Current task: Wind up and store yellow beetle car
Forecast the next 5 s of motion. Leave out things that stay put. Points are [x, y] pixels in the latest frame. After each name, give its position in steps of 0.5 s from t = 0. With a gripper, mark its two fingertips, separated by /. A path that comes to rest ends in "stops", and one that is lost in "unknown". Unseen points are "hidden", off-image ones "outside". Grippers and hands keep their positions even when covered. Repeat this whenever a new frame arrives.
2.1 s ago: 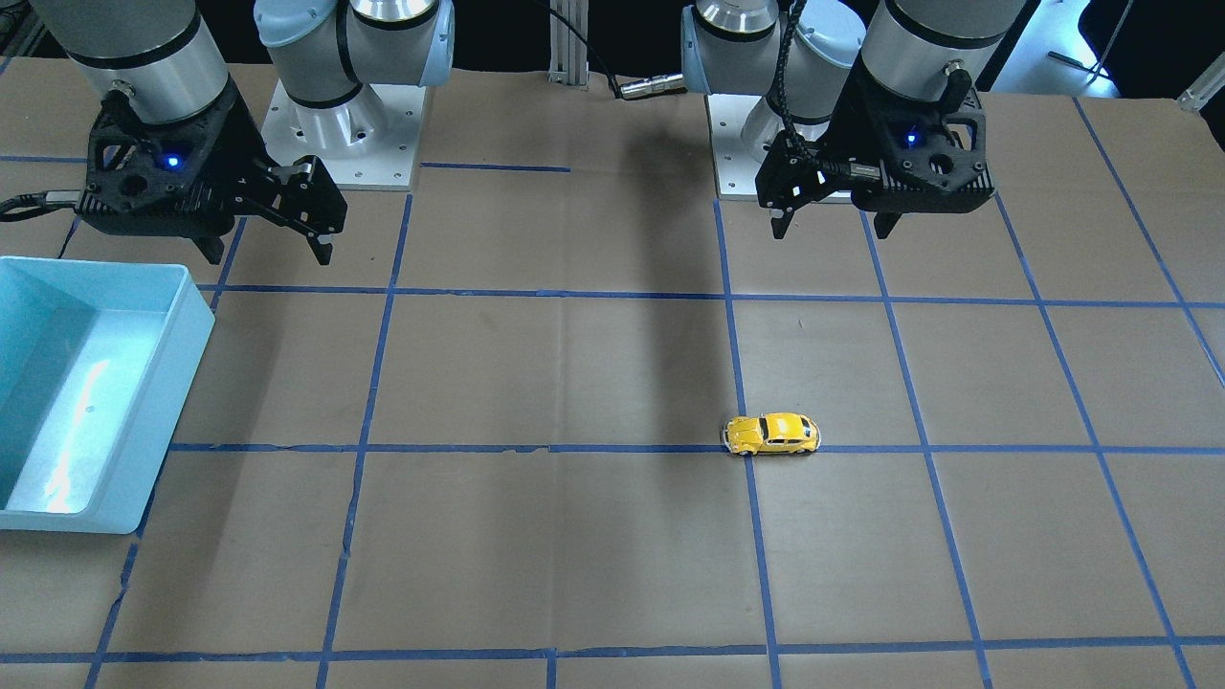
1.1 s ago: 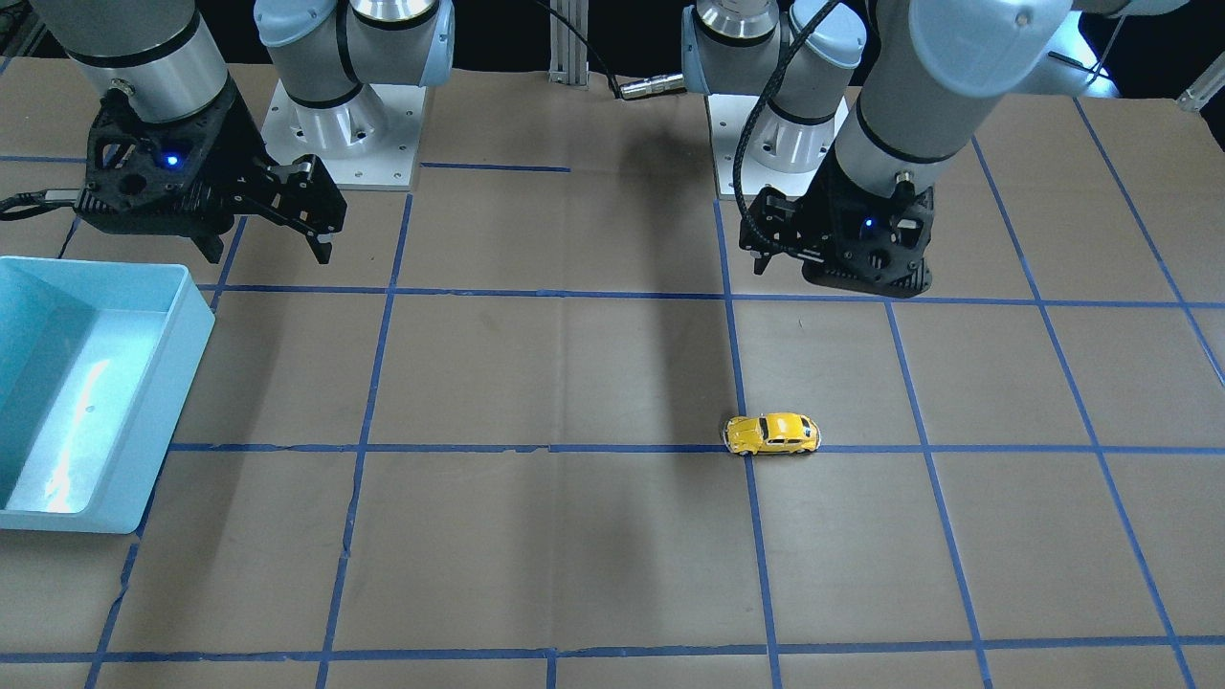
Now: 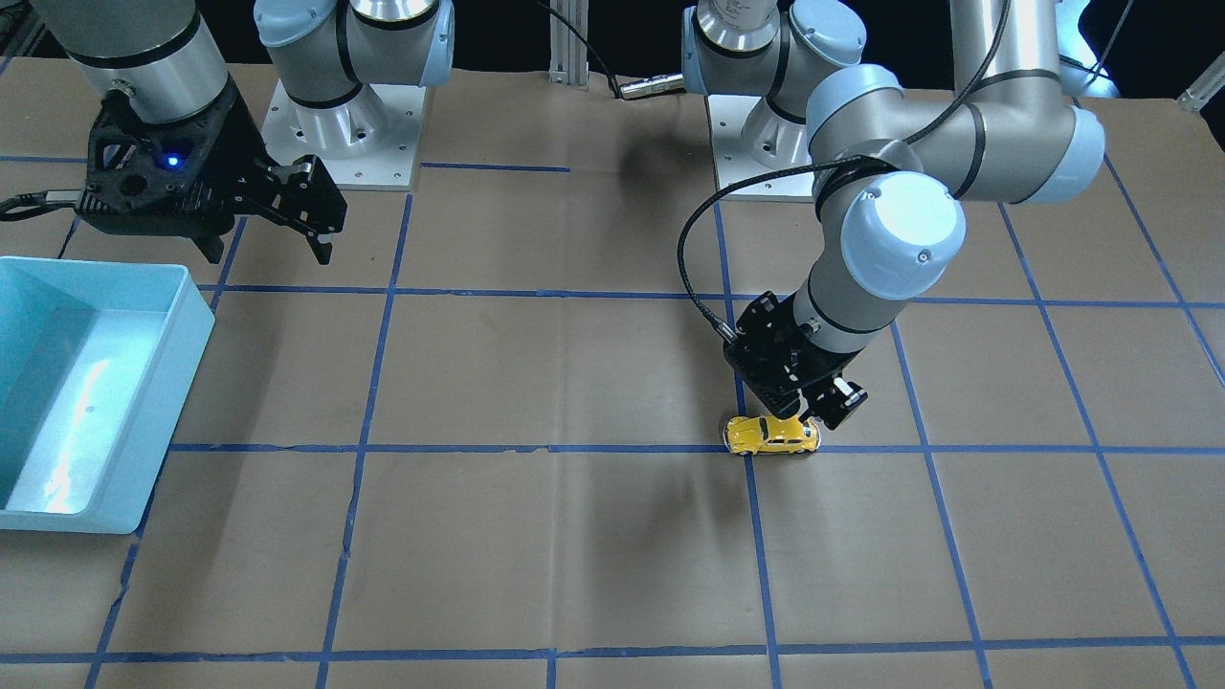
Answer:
yellow beetle toy car: [771, 434] [771, 434] [771, 435] [771, 437] [771, 439] [774, 441] [786, 444] [801, 444] [807, 442] [813, 440] [818, 440]
robot's left gripper: [799, 420]/[752, 364] [780, 446]/[756, 387] [773, 459]/[761, 403] [782, 458]/[774, 411] [780, 451]/[775, 423] [781, 452]/[776, 424] [799, 454]/[793, 426] [810, 453]/[803, 425] [821, 450]/[814, 423] stops

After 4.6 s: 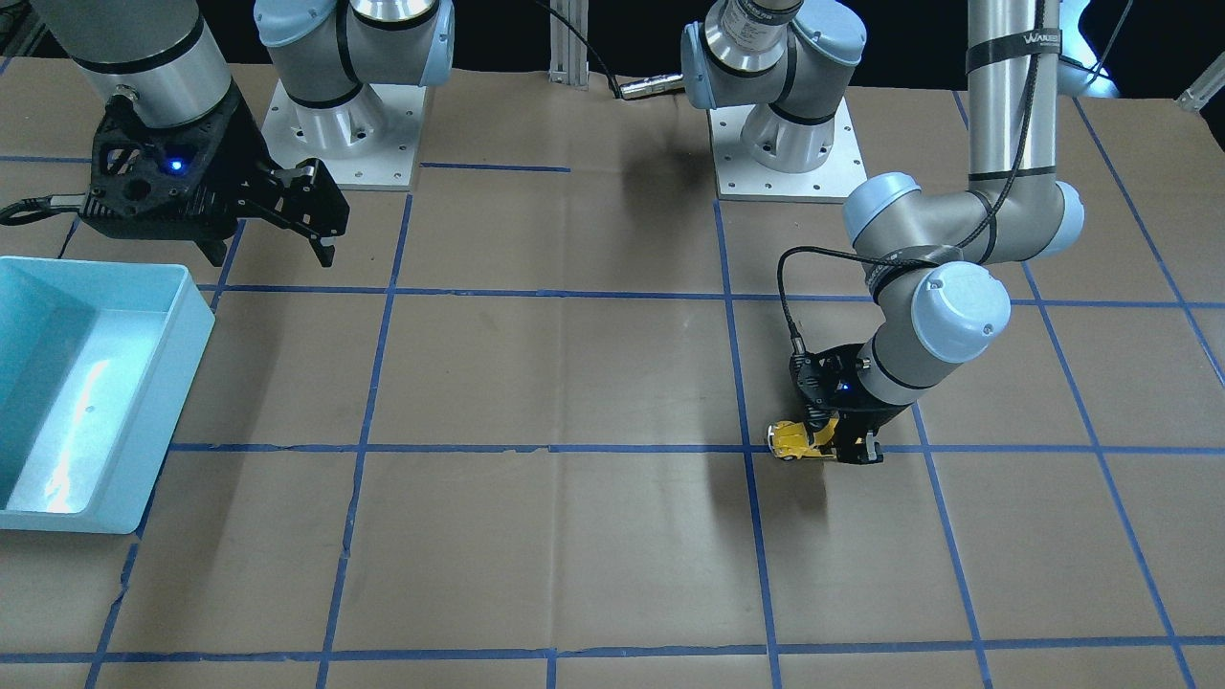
yellow beetle toy car: [814, 440] [818, 440] [823, 439] [829, 438] [839, 438] [849, 438] [861, 438] [872, 438] [884, 438] [891, 437] [900, 435]
robot's left gripper: [824, 448]/[816, 420] [826, 447]/[818, 419] [832, 447]/[823, 419] [847, 447]/[839, 420] [861, 447]/[853, 420] [863, 448]/[855, 420] [872, 448]/[864, 420] [876, 448]/[868, 420] [895, 446]/[886, 419] [902, 446]/[893, 418] [910, 445]/[901, 417]

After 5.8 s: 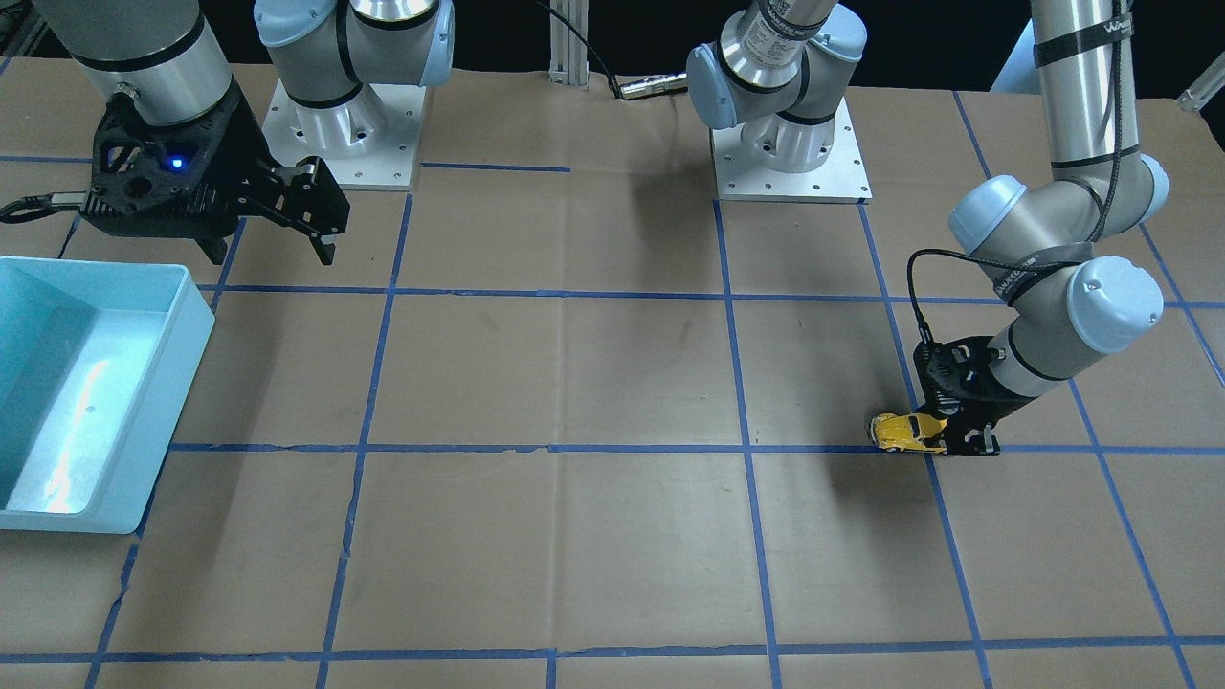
yellow beetle toy car: [917, 433] [909, 431] [870, 430] [789, 428] [685, 427] [587, 427] [492, 427] [443, 427] [433, 427] stops
robot's left gripper: [929, 442]/[921, 414] [942, 447]/[929, 406] [953, 455]/[933, 394] [956, 452]/[934, 391] [956, 451]/[934, 389] [954, 450]/[933, 388] [953, 436]/[926, 374] [909, 382]/[868, 320] [874, 296]/[809, 234] [922, 269]/[824, 237] [931, 234]/[829, 232]
robot's right gripper: [326, 257]/[227, 256] [327, 257]/[228, 256] [327, 256]/[228, 256] [327, 257]/[228, 256] [327, 257]/[228, 256] [327, 257]/[228, 256] [327, 256]/[228, 256] [327, 256]/[228, 256] [327, 256]/[229, 256] [335, 255]/[236, 270] [345, 283]/[264, 333]

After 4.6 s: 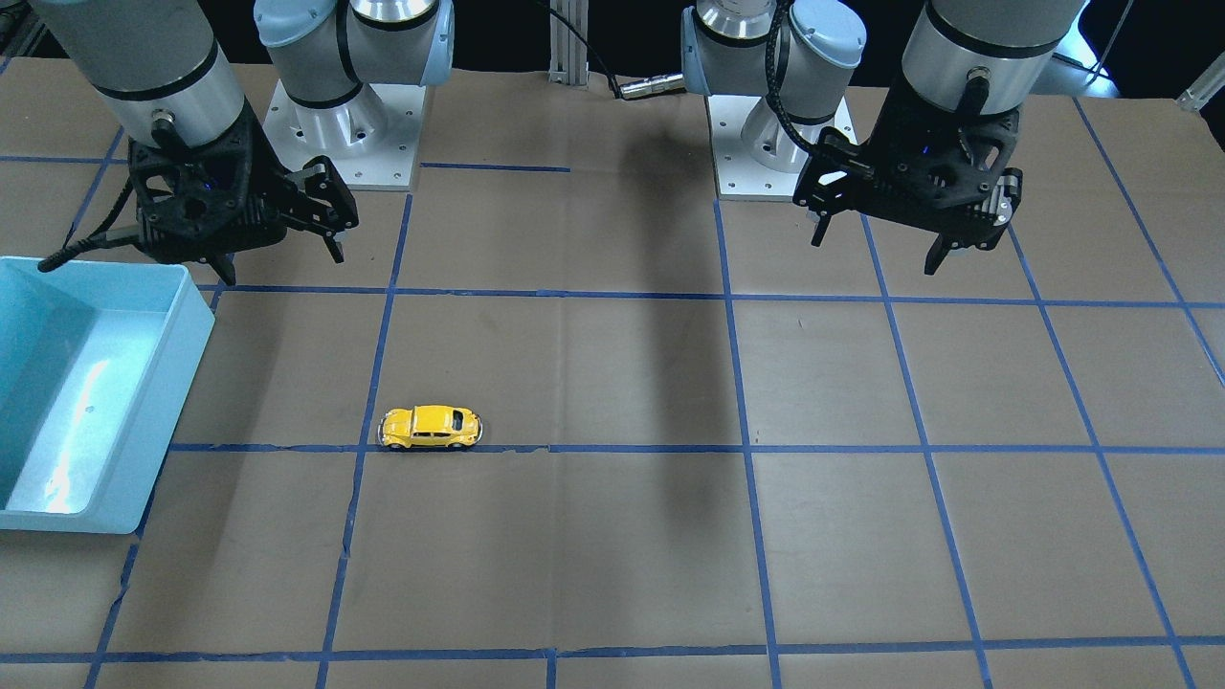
yellow beetle toy car: [433, 427] [433, 427] [433, 427] [433, 427] [422, 430] [412, 433] [401, 436] [263, 415] [114, 392] [37, 377] [55, 371]
robot's left gripper: [922, 265]/[822, 239] [934, 233]/[834, 232] [940, 265]/[846, 267] [910, 260]/[815, 262] [897, 215]/[805, 224] [898, 214]/[806, 222] [902, 224]/[808, 232] [900, 229]/[807, 238] [885, 238]/[793, 243] [887, 248]/[796, 254] [889, 257]/[798, 264]
robot's right gripper: [336, 255]/[238, 276] [347, 291]/[270, 345] [385, 350]/[345, 419] [411, 392]/[398, 457] [442, 407]/[438, 469] [443, 420]/[440, 459] [422, 422]/[417, 457] [264, 411]/[237, 448] [89, 391]/[40, 421] [66, 370]/[15, 382] [82, 373]/[40, 375]

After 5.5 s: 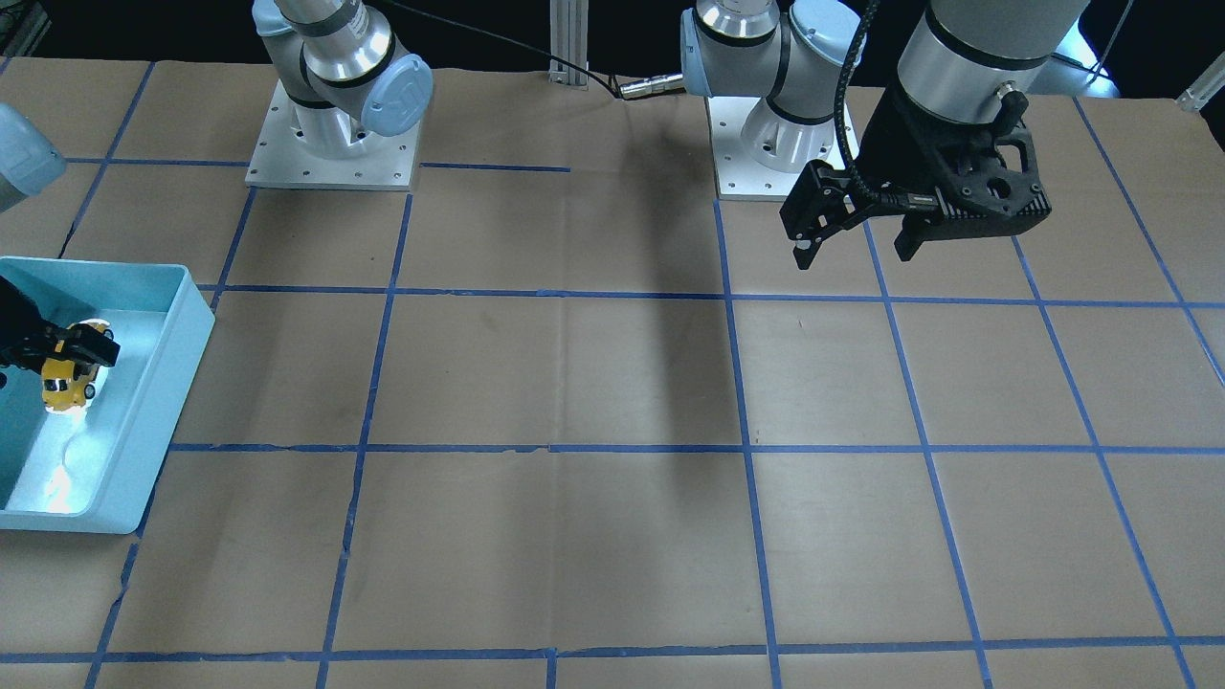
robot's right gripper: [97, 374]/[58, 374] [110, 376]/[51, 375] [76, 361]/[1, 361] [29, 287]/outside [65, 227]/outside [250, 249]/[149, 242] [334, 266]/[238, 263] [336, 264]/[236, 260] stops

